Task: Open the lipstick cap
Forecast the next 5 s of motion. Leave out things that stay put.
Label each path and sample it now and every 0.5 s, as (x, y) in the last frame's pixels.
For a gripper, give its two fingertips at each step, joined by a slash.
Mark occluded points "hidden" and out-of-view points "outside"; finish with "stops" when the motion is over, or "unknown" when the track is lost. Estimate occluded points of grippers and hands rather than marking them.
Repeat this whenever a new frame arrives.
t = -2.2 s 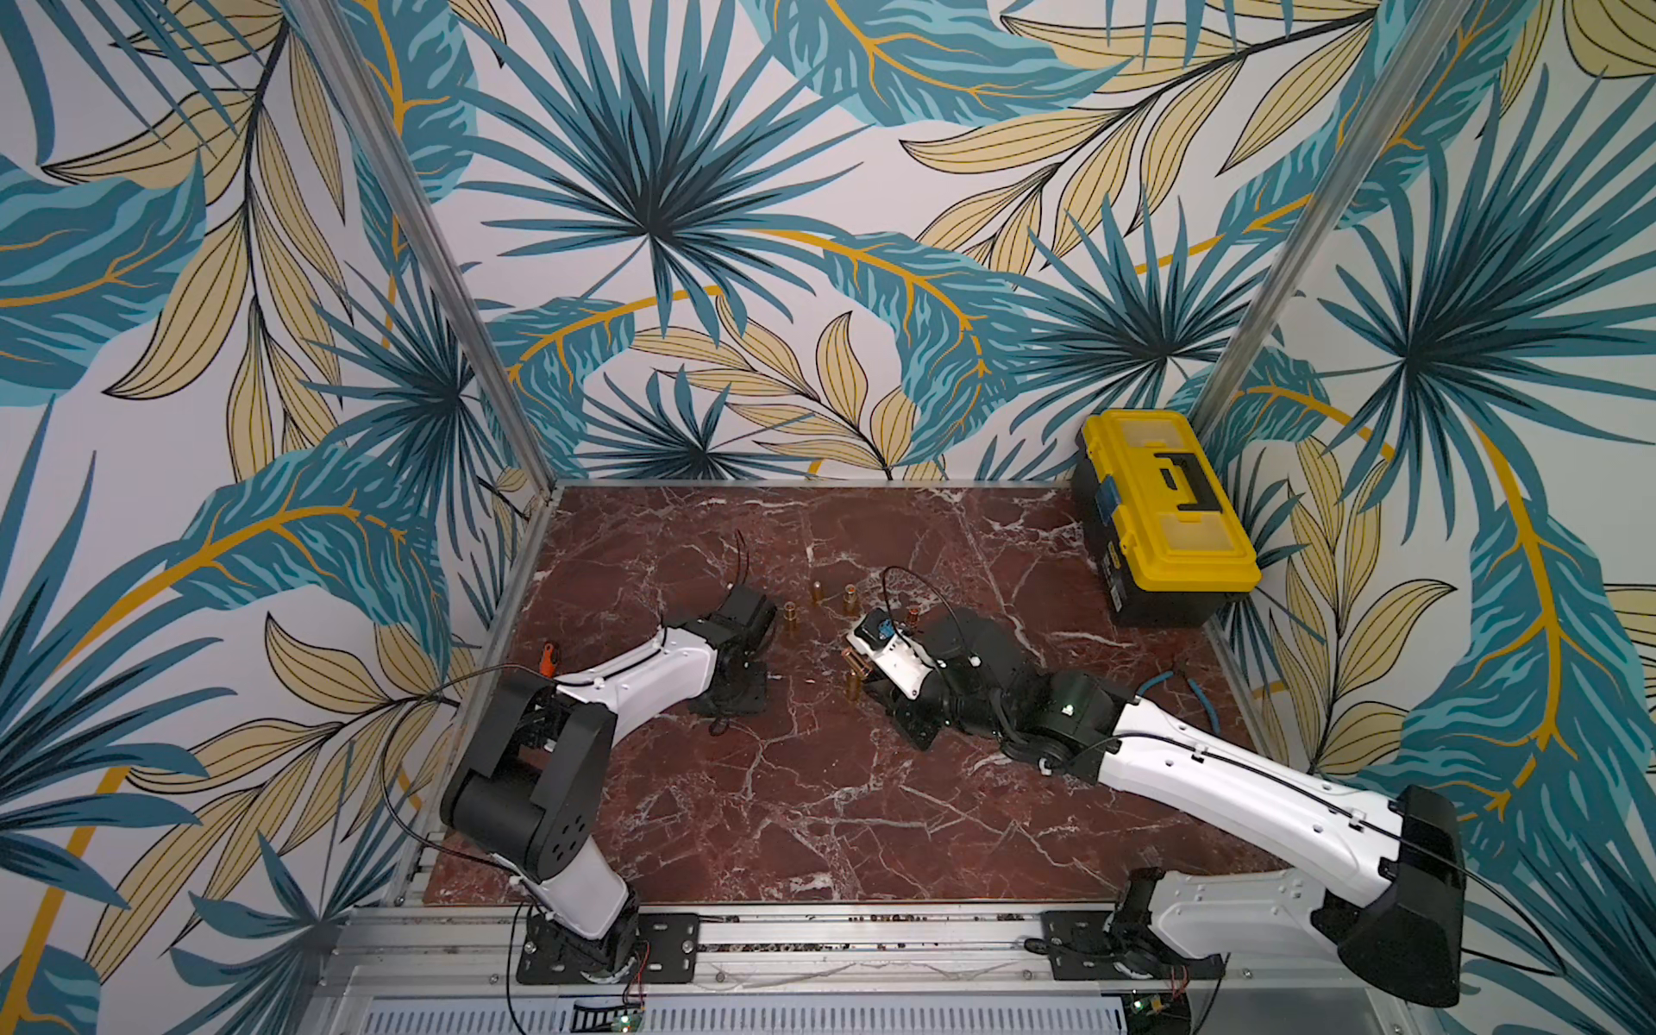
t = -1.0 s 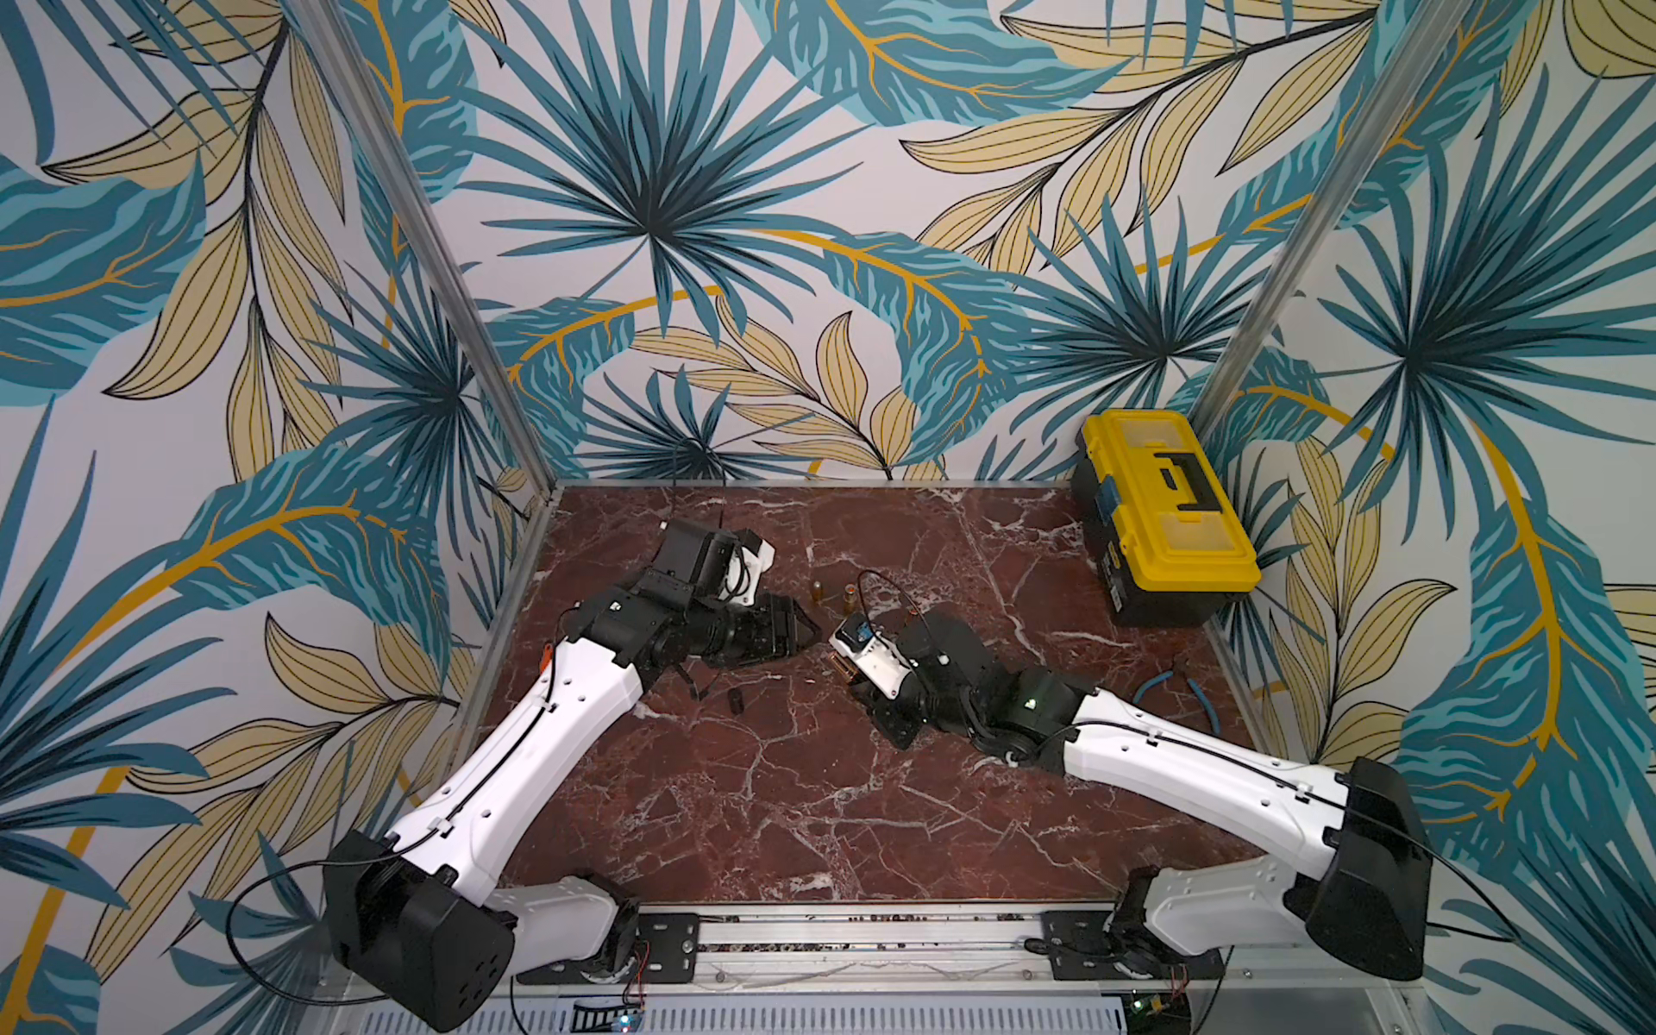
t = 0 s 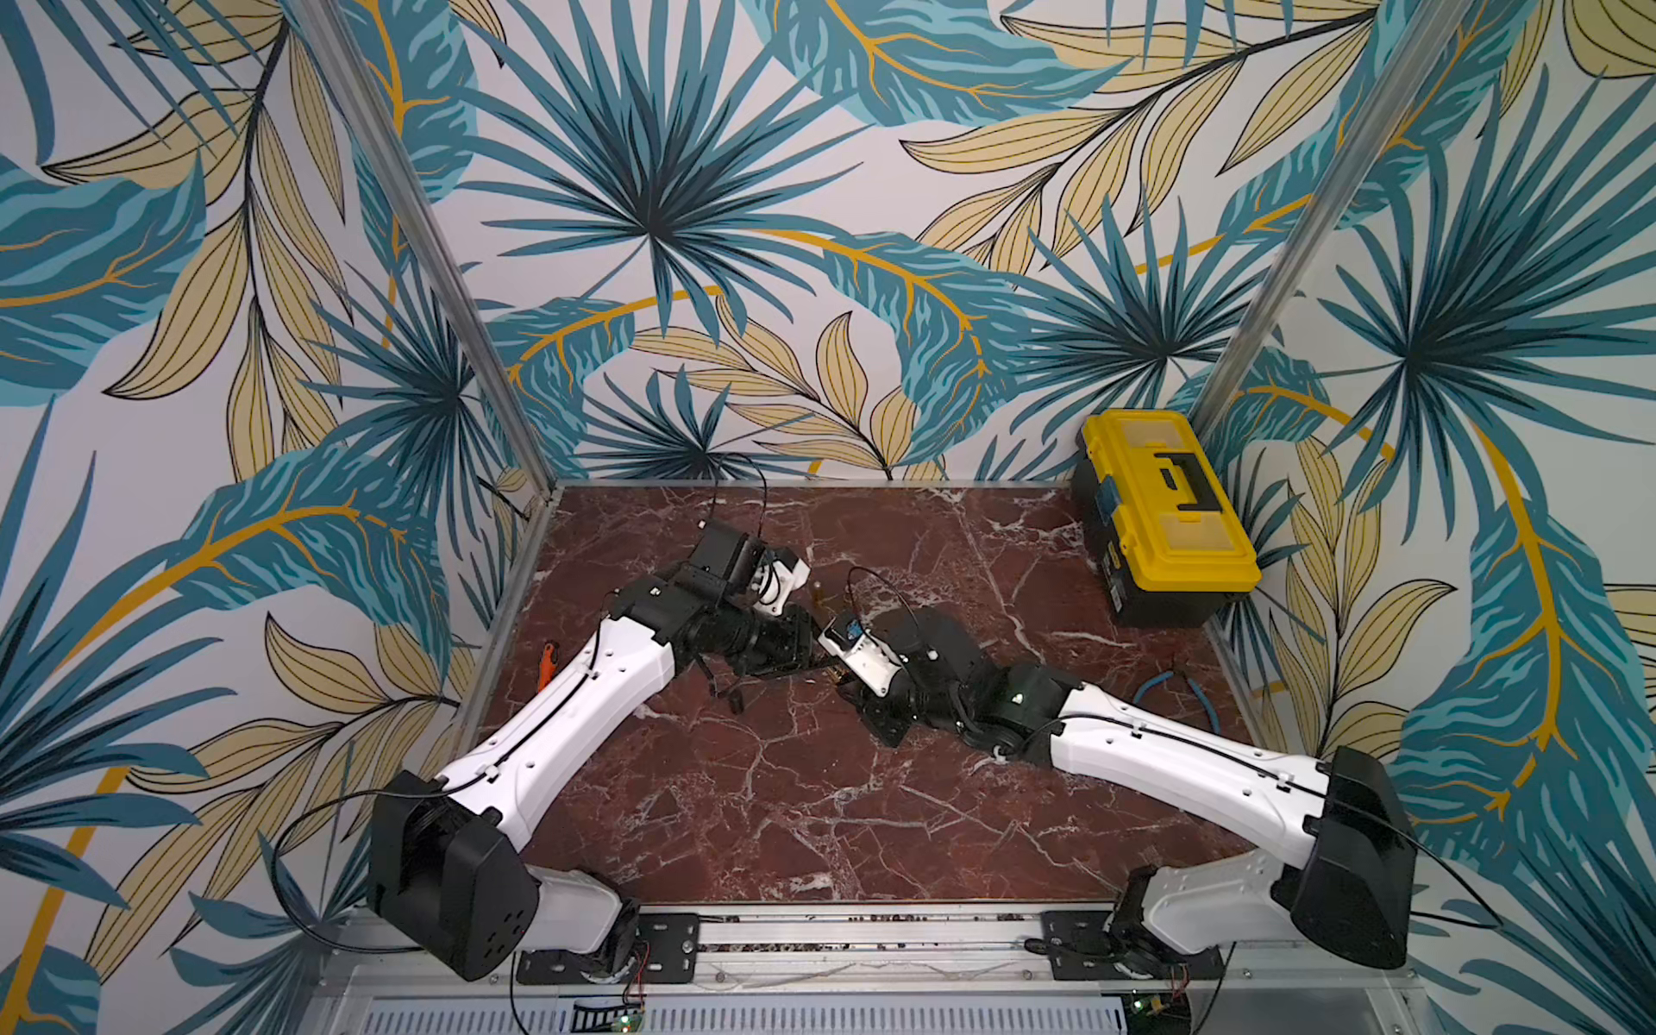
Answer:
black lipstick body with red tip: (828, 657) (825, 657) (825, 657) (825, 649) (810, 686) (792, 688) stops
robot's left gripper: (820, 663)/(838, 658) (826, 663)/(836, 661) (826, 663)/(834, 661) (806, 629)/(814, 627) (805, 664)/(813, 665) (791, 669)/(800, 671) (787, 673)/(799, 674) (778, 673)/(807, 677) (840, 620)/(874, 626) (848, 651)/(879, 659) (851, 657)/(874, 663)
robot's right gripper: (841, 691)/(849, 680) (839, 694)/(846, 683) (837, 696)/(849, 678) (848, 690)/(866, 666) (897, 663)/(923, 639) (913, 664)/(940, 640) (906, 669)/(932, 644) (905, 669)/(931, 645) (932, 656)/(959, 634) (948, 664)/(974, 645) (946, 666)/(970, 648)

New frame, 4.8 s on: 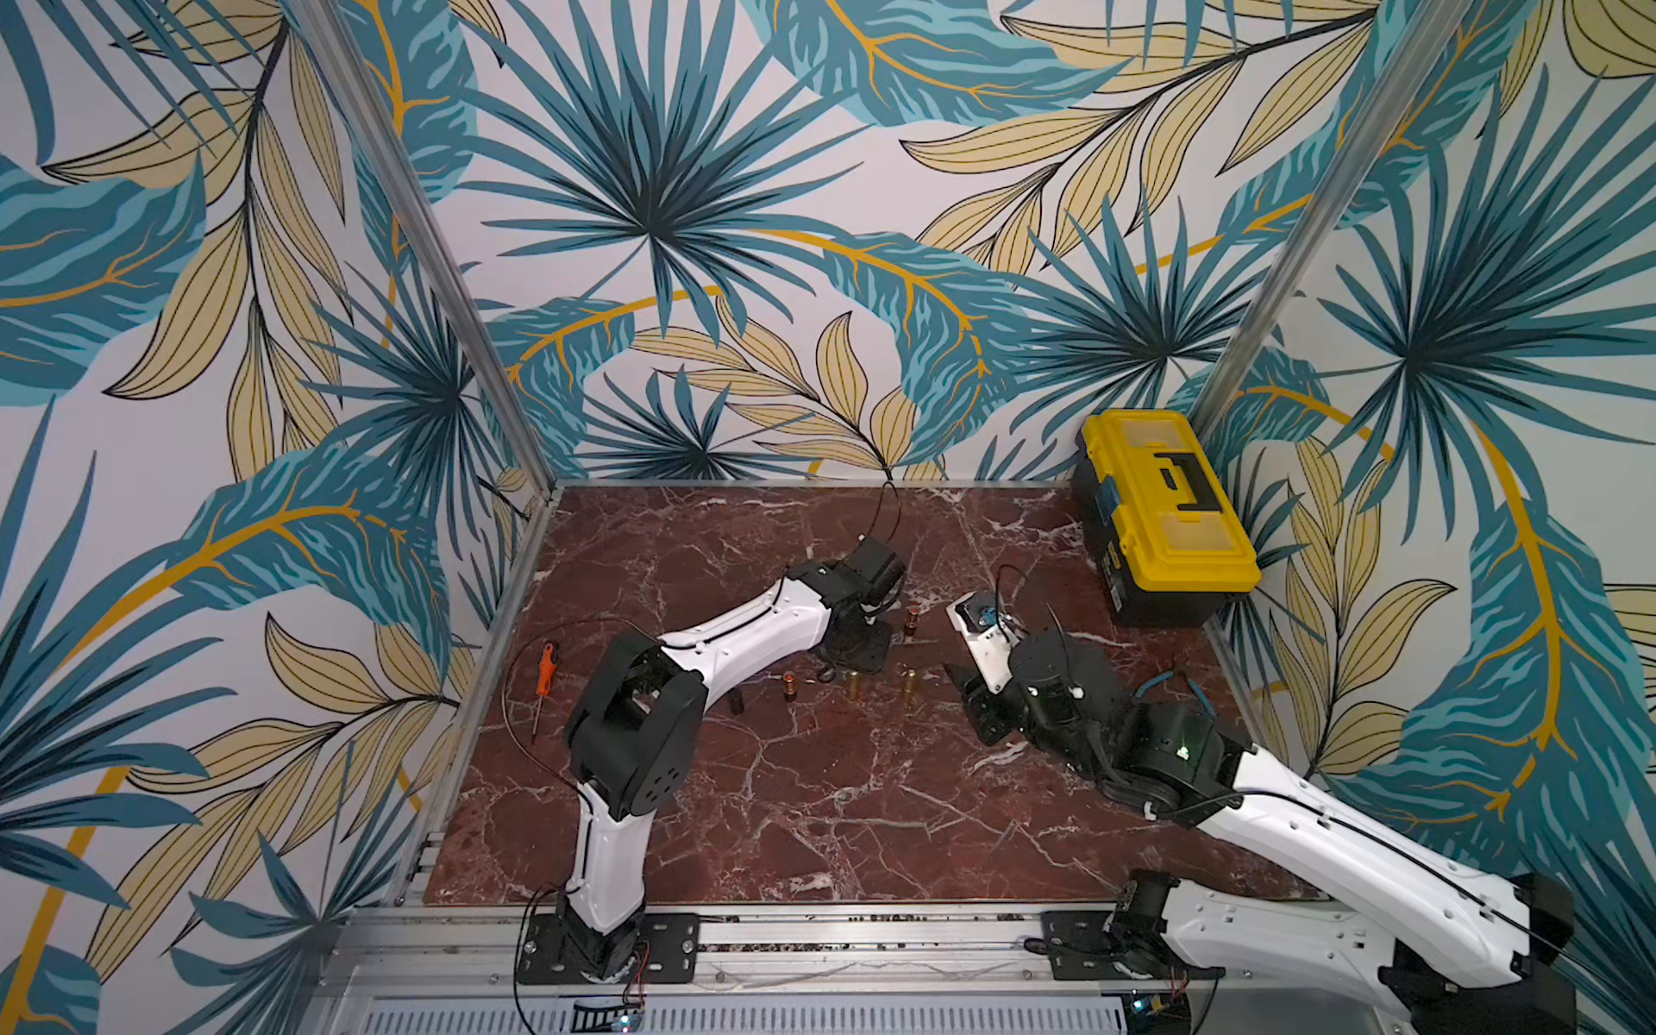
gold lipstick body: (851, 688) (851, 688) (851, 688) (851, 688) (851, 688) (851, 688) (859, 679) (881, 651) (888, 673) stops
gold lipstick cap: (851, 675) (851, 675) hidden hidden hidden hidden hidden (869, 642) (873, 664) stops
robot's right gripper: (948, 666)/(972, 648) (943, 667)/(968, 649) (941, 667)/(966, 648) (939, 666)/(965, 646) (937, 666)/(963, 646) (937, 667)/(962, 647) (935, 670)/(960, 651) (912, 706)/(936, 677) (879, 694)/(898, 663) (879, 689)/(890, 670) (877, 690)/(883, 678)

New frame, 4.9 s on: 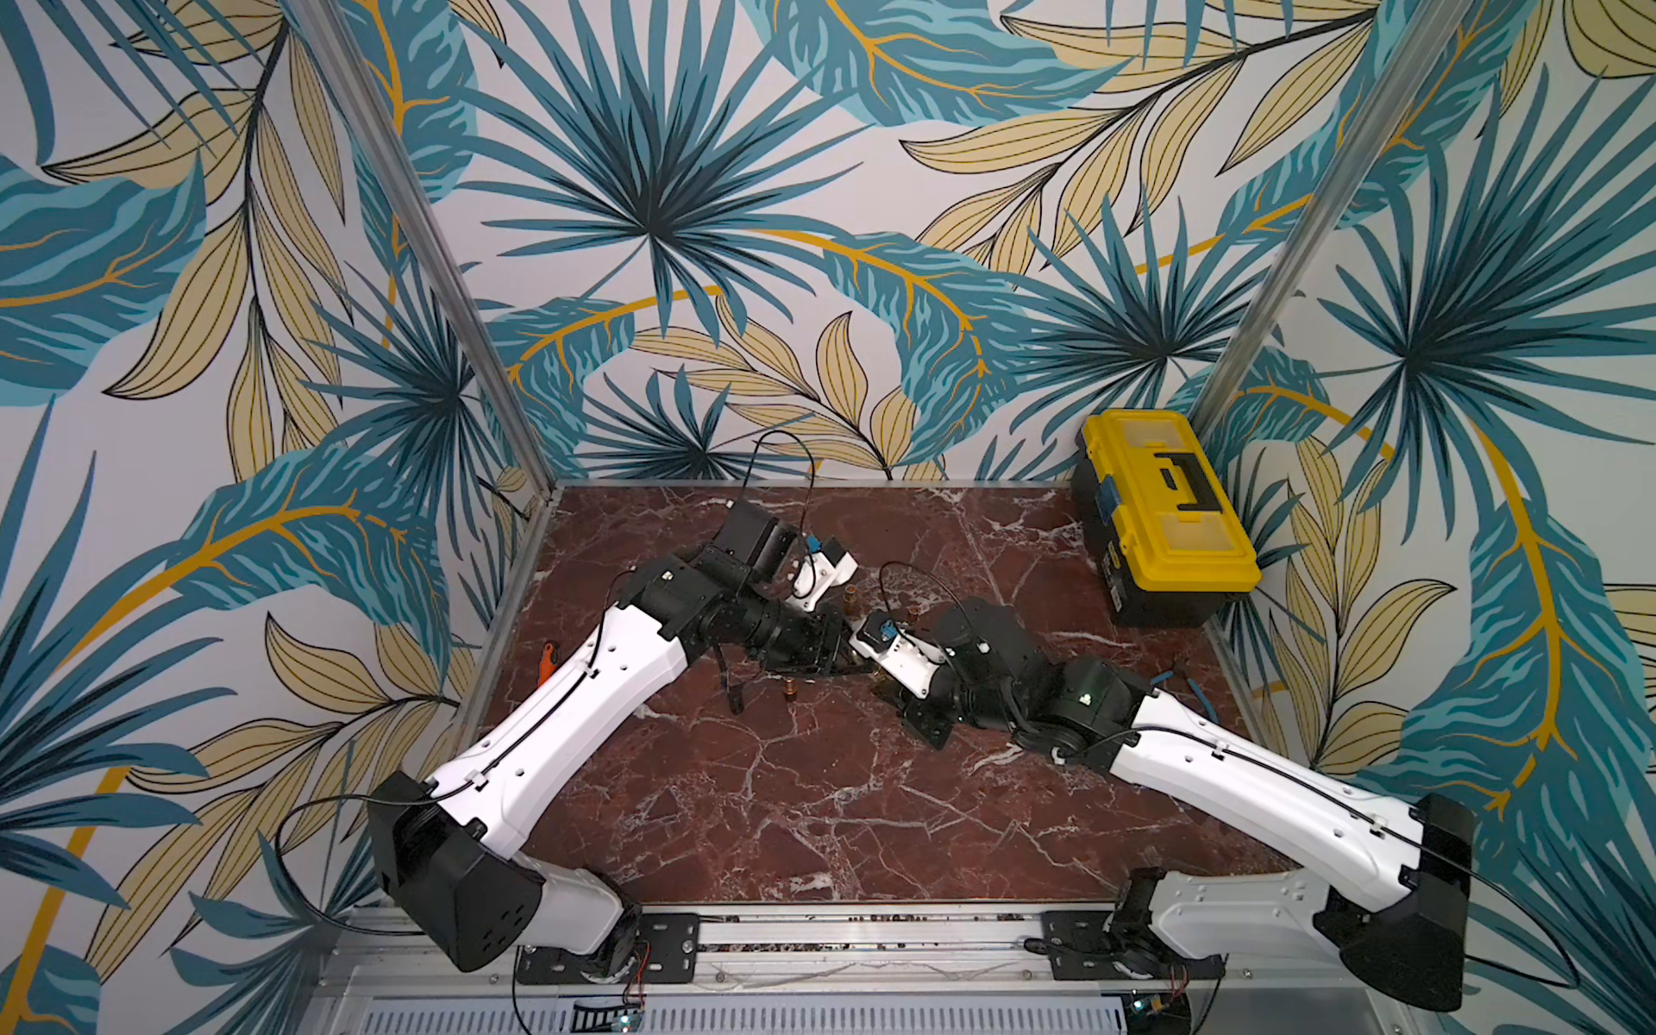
gold lipstick body: (880, 670) (875, 668) (869, 670) (877, 672) (895, 672) (934, 650) (924, 657) (921, 660) (919, 661) (907, 665) (881, 666)
gold lipstick cap: (864, 662) (859, 657) (854, 657) (846, 637) (825, 608) hidden hidden hidden hidden (838, 668) (838, 668)
robot's left gripper: (861, 667)/(871, 666) (854, 663)/(875, 661) (860, 660)/(869, 659) (851, 638)/(860, 636) (825, 619)/(835, 619) (851, 655)/(861, 657) (834, 652)/(844, 654) (834, 654)/(845, 657) (825, 657)/(851, 662) (827, 592)/(864, 593) (845, 627)/(874, 622)
robot's right gripper: (877, 690)/(883, 678) (876, 690)/(882, 678) (874, 692)/(880, 681) (883, 691)/(890, 680) (902, 701)/(909, 690) (936, 676)/(945, 666) (930, 682)/(938, 671) (925, 684)/(934, 673) (925, 683)/(934, 672) (908, 689)/(916, 679) (883, 691)/(891, 681)

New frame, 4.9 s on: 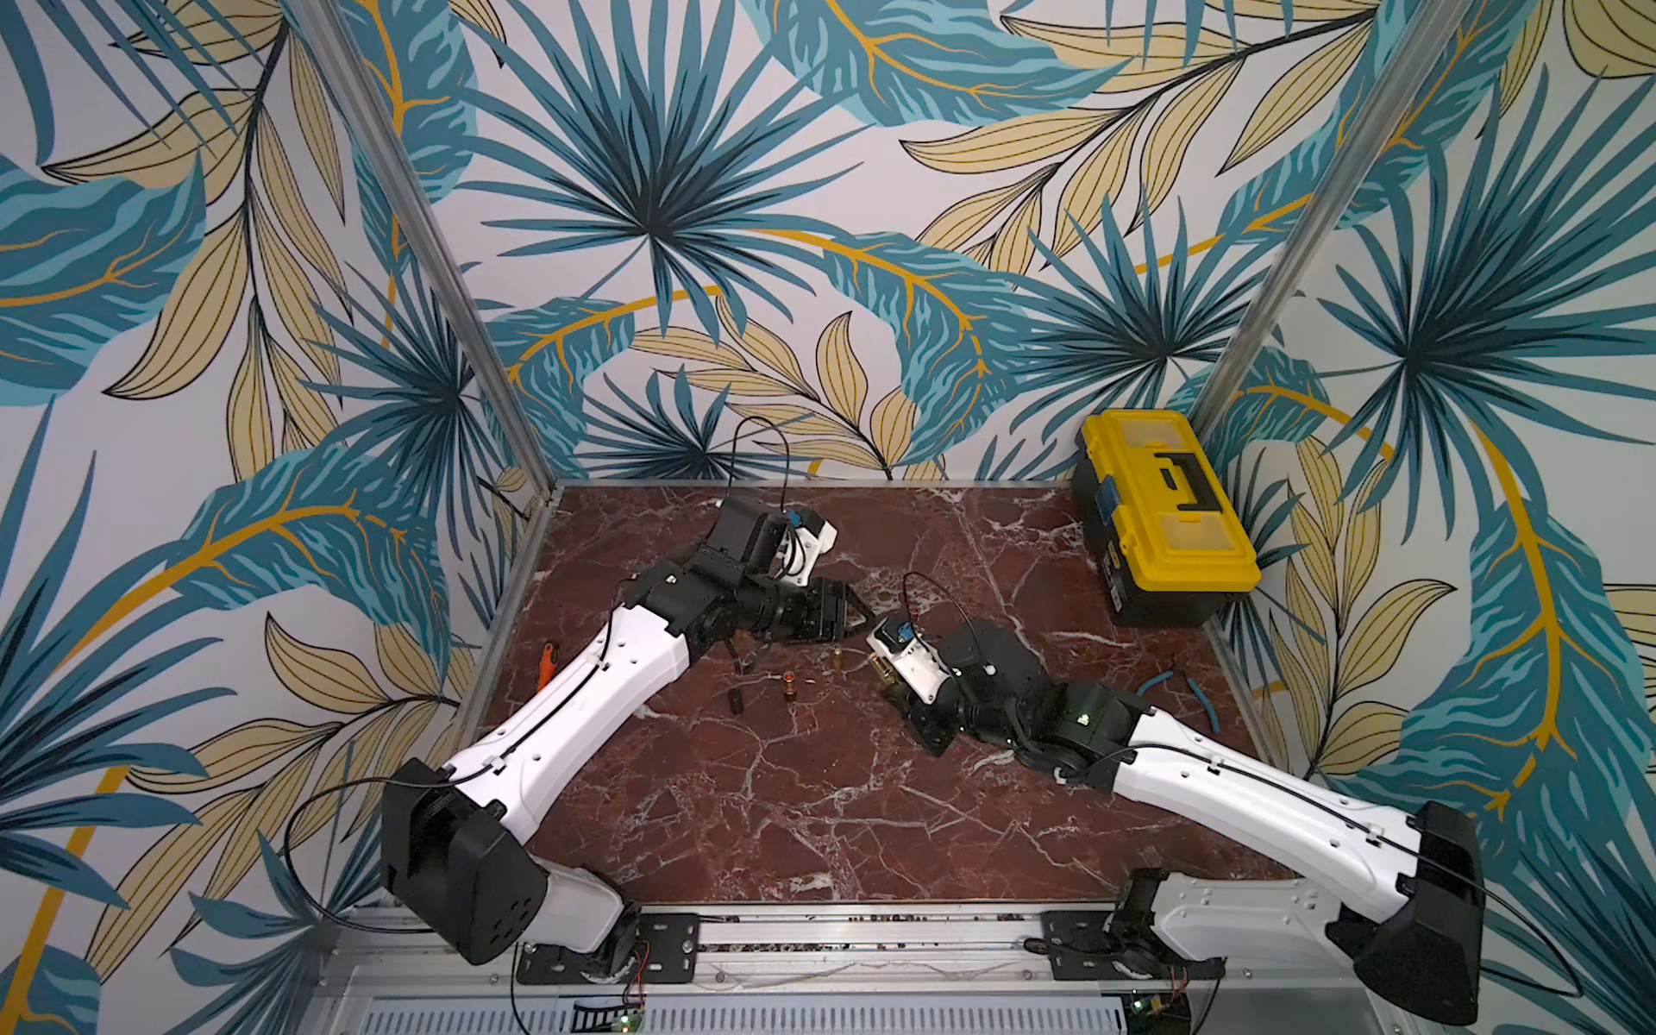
robot's left gripper: (841, 624)/(872, 619) (856, 649)/(880, 645) (859, 651)/(876, 648) (861, 655)/(872, 653) (862, 654)/(869, 652) (858, 647)/(866, 646) (856, 639)/(865, 639) (855, 650)/(864, 652) (851, 668)/(859, 670) (847, 684)/(856, 687) (836, 687)/(856, 693)
robot's right gripper: (885, 693)/(893, 683) (873, 685)/(881, 675) (871, 680)/(879, 671) (869, 682)/(876, 672) (866, 681)/(873, 671) (863, 685)/(883, 660) (915, 667)/(941, 639) (917, 674)/(944, 647) stops

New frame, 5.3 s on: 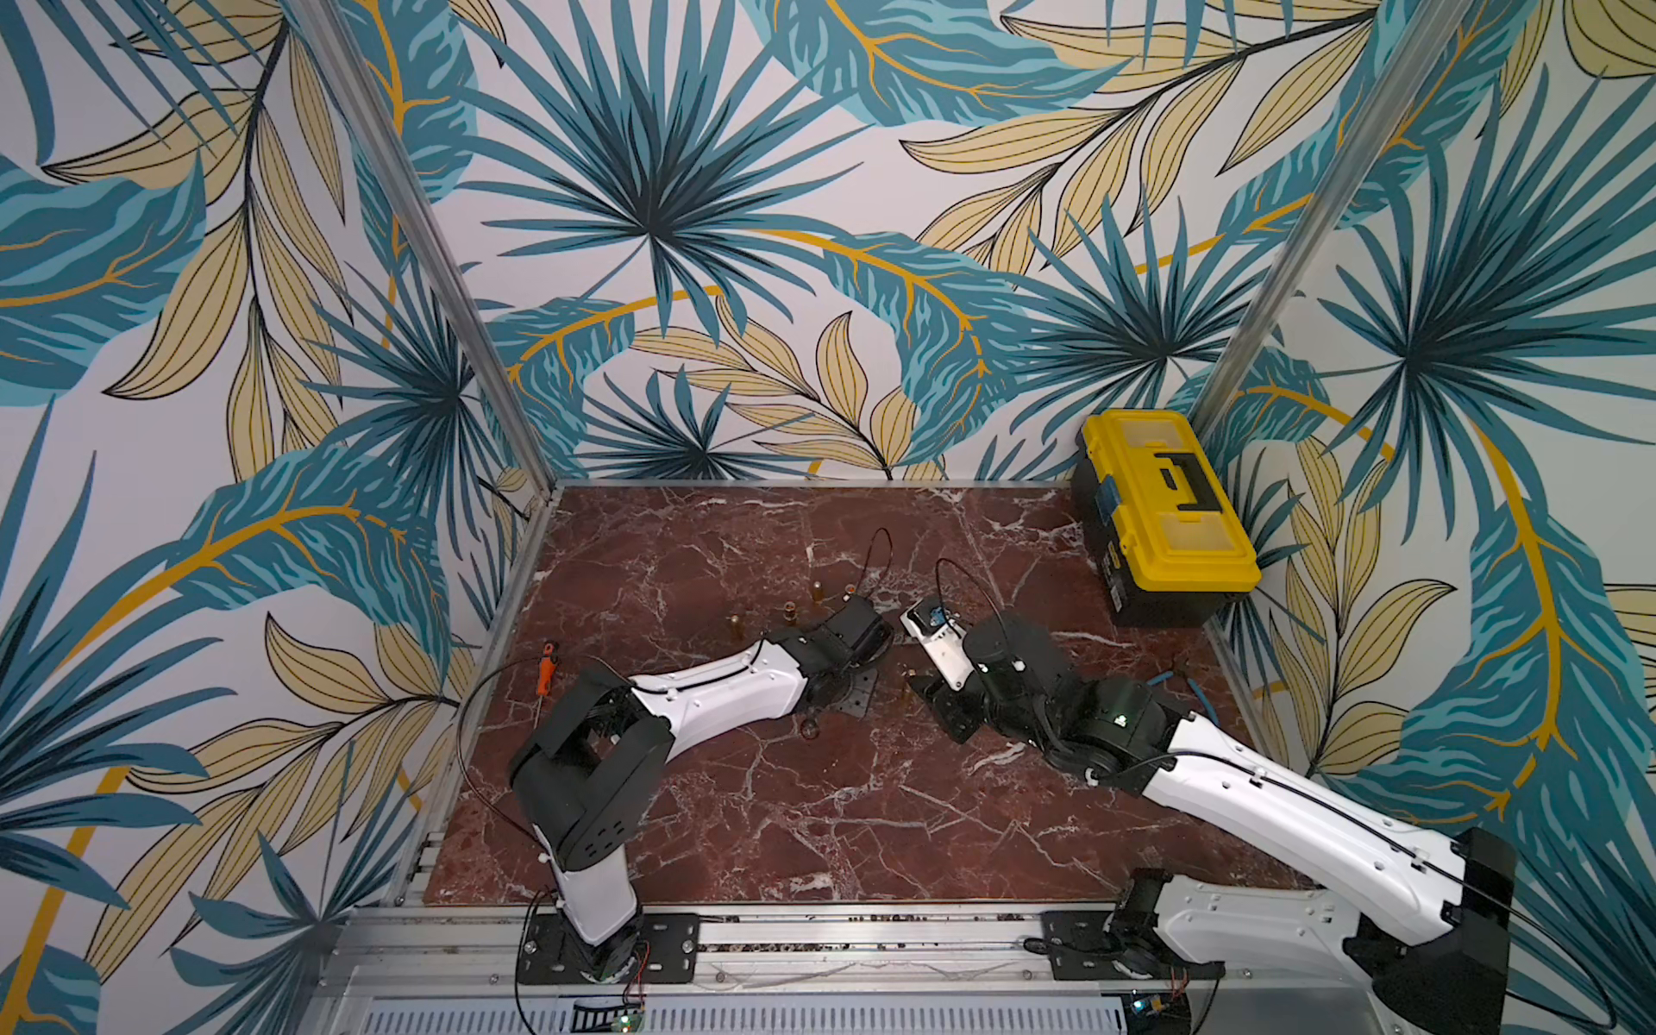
robot's left gripper: (834, 681)/(861, 690) (899, 613)/(935, 623) (905, 663)/(938, 675) (906, 667)/(931, 676) (908, 672)/(930, 681) (909, 674)/(929, 682) (909, 677)/(925, 684) (904, 683)/(915, 687) (888, 661)/(898, 665) (902, 647)/(912, 646) (902, 652)/(911, 651)
robot's right gripper: (911, 680)/(938, 653) (957, 662)/(988, 641) (994, 660)/(1029, 645) (995, 660)/(1030, 645) (993, 662)/(1028, 647) (993, 662)/(1028, 647) (993, 662)/(1028, 647) (992, 662)/(1028, 647) (982, 669)/(1016, 653) (932, 694)/(958, 668) (916, 682)/(932, 663)

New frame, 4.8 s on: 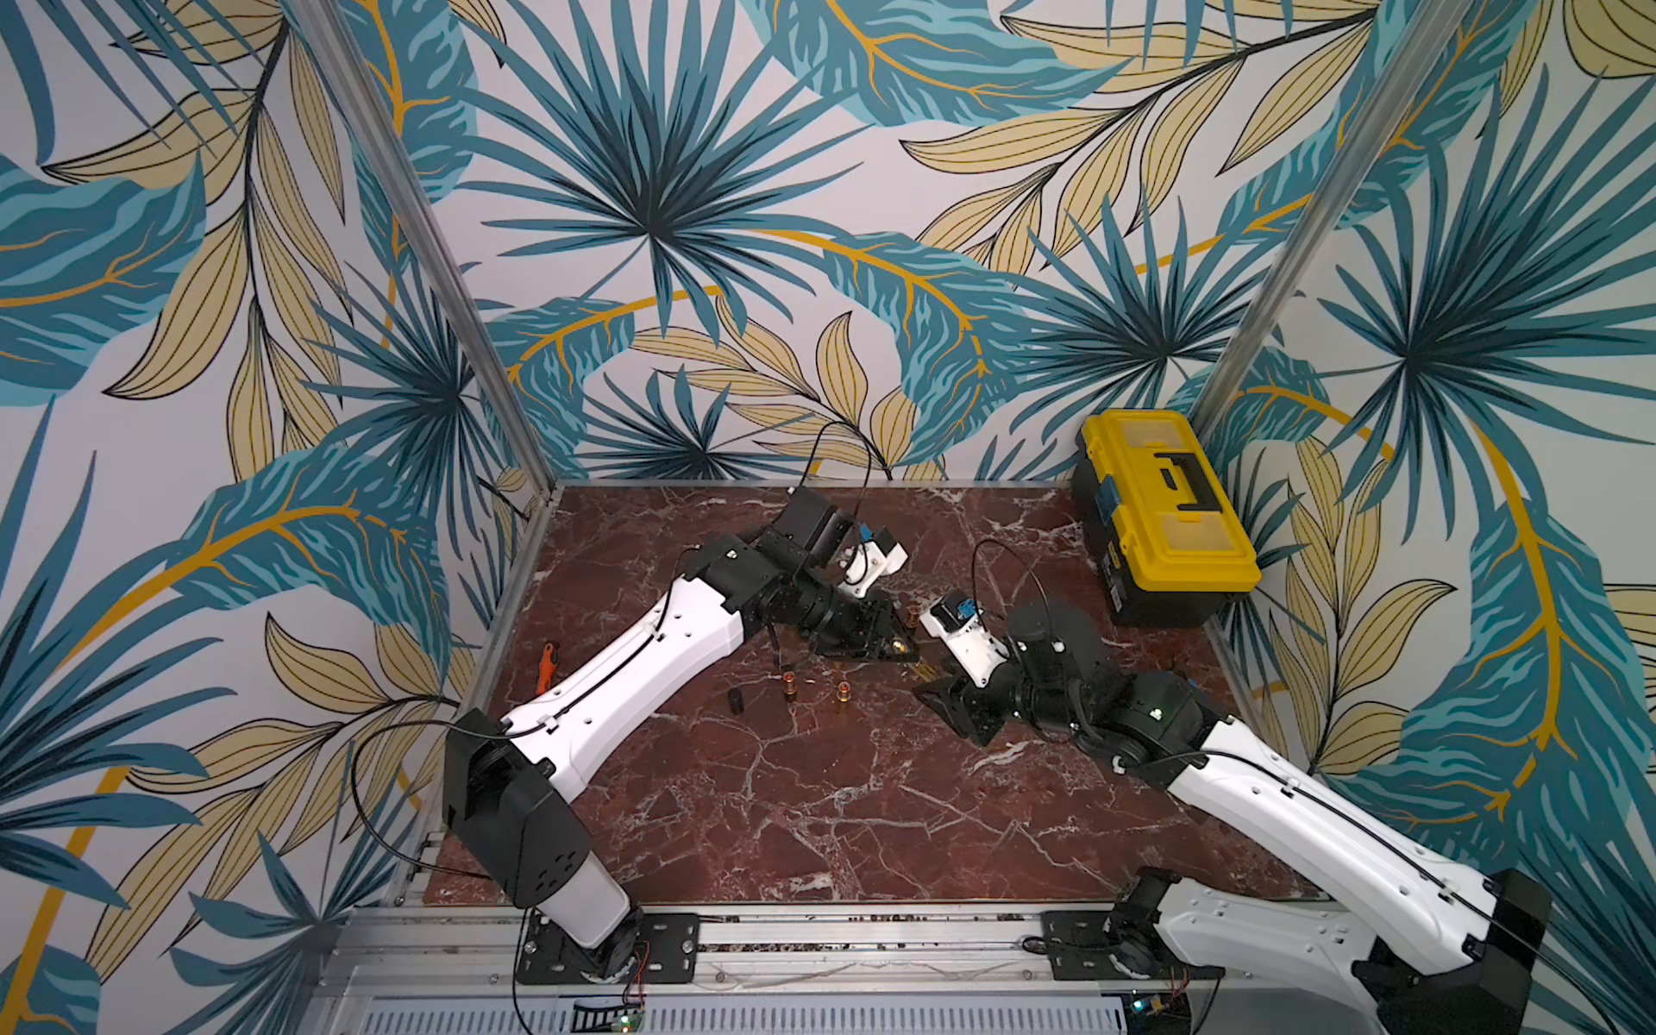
gold lipstick body: (916, 668) (913, 665) (911, 662) (903, 649) (926, 665) (1007, 631) (1001, 631) (995, 631) stops
gold lipstick cap: (900, 649) (898, 647) (893, 642) (882, 621) (856, 598) hidden hidden hidden hidden hidden hidden
robot's left gripper: (906, 654)/(915, 653) (900, 653)/(909, 652) (896, 647)/(905, 646) (886, 627)/(894, 624) (863, 605)/(871, 603) (897, 643)/(907, 646) (888, 664)/(897, 667) (895, 660)/(904, 663) (894, 668)/(903, 671) (892, 667)/(906, 673) (897, 654)/(920, 663)
robot's right gripper: (917, 691)/(940, 665) (913, 682)/(924, 669) (910, 682)/(917, 672) (904, 669)/(912, 660) (932, 693)/(940, 684) (1001, 659)/(1011, 651) (998, 660)/(1009, 652) stops

